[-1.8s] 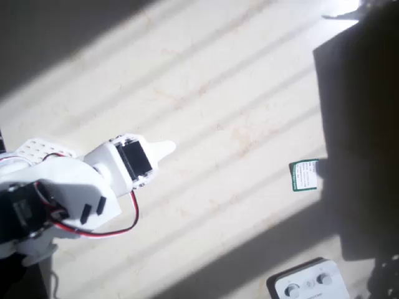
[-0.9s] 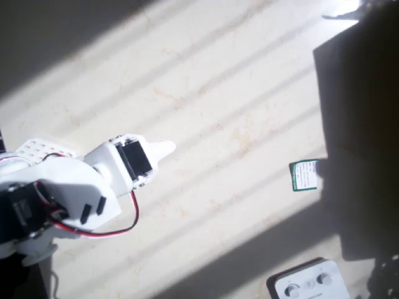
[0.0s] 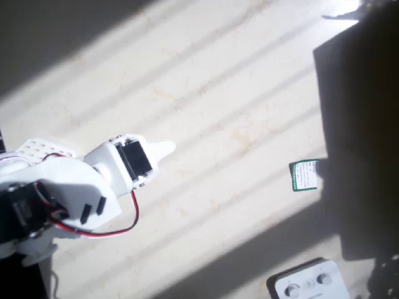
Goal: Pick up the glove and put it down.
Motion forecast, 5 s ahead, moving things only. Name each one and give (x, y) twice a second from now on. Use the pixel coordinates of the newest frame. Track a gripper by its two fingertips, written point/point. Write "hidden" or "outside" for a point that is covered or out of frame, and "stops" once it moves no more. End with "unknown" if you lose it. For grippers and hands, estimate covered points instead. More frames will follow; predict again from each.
gripper: (169, 148)/(169, 148) (169, 148)/(169, 148) (180, 147)/(180, 147) (218, 127)/(218, 127) outside outside outside outside outside outside outside

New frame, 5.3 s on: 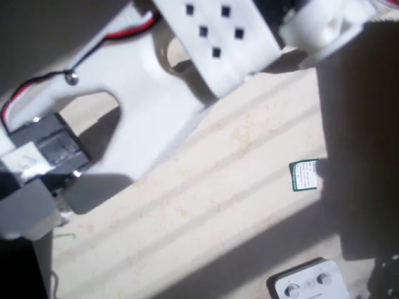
gripper: outside (365, 150)/(370, 149) (334, 208)/(338, 208) (302, 197)/(306, 196) (304, 198)/(331, 194) (324, 192)/(364, 184) (326, 95)/(368, 77) (296, 95)/(327, 81) (305, 92)/(306, 91) (305, 92)/(306, 91) (341, 83)/(342, 83)

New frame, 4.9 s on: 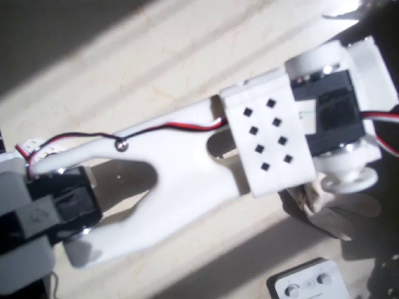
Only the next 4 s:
gripper: (331, 85)/(331, 85) (313, 97)/(314, 97) (223, 129)/(224, 129) (200, 138)/(200, 138) (195, 138)/(195, 138) (189, 139)/(189, 139) (189, 139)/(189, 139) (162, 147)/(162, 147) (162, 147)/(162, 147)

